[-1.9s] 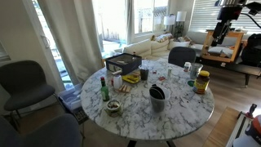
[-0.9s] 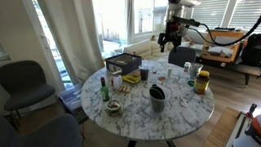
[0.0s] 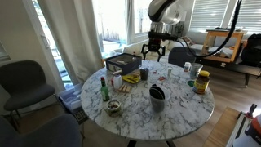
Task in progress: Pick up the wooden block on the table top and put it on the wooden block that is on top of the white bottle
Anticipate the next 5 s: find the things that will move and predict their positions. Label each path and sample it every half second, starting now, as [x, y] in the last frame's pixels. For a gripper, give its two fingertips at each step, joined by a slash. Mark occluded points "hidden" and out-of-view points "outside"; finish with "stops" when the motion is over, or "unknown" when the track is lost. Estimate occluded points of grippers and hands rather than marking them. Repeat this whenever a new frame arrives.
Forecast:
small wooden block: [128, 89] [128, 89] [128, 89] [128, 89] [128, 89] [128, 89] [128, 89] [128, 89] [128, 89] [129, 89] [133, 85]
gripper: [159, 61]/[146, 60] [152, 77]/[140, 77] [149, 77]/[137, 77] [147, 77]/[135, 75] [145, 79]/[134, 77] [141, 84]/[131, 82] [136, 86]/[128, 85] [134, 87]/[127, 85] [132, 87]/[127, 86] [132, 88]/[129, 87] [134, 88]/[130, 87]

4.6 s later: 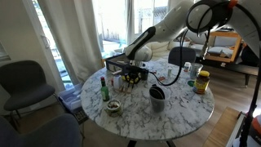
small wooden block: [130, 89] [134, 84] [137, 77] [134, 63] [129, 64] [127, 62] [123, 65] [119, 65] stops
gripper: [133, 88]/[129, 87] [135, 88]/[132, 87] [140, 76]/[137, 76] [138, 61]/[134, 61] [133, 62]/[130, 61] [130, 61]/[127, 60] [126, 63]/[122, 62] [122, 64]/[119, 63] [125, 62]/[122, 61] stops

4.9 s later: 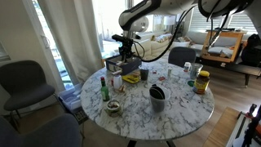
small wooden block: [120, 63] [118, 62] [117, 62] [118, 63] [120, 65] [119, 67] [117, 68] stops
gripper: [126, 62]/[123, 61] [123, 62]/[121, 60] [123, 62]/[121, 60] [127, 61]/[125, 59] [127, 64]/[125, 62] [126, 65]/[124, 63] [123, 68]/[121, 66] stops

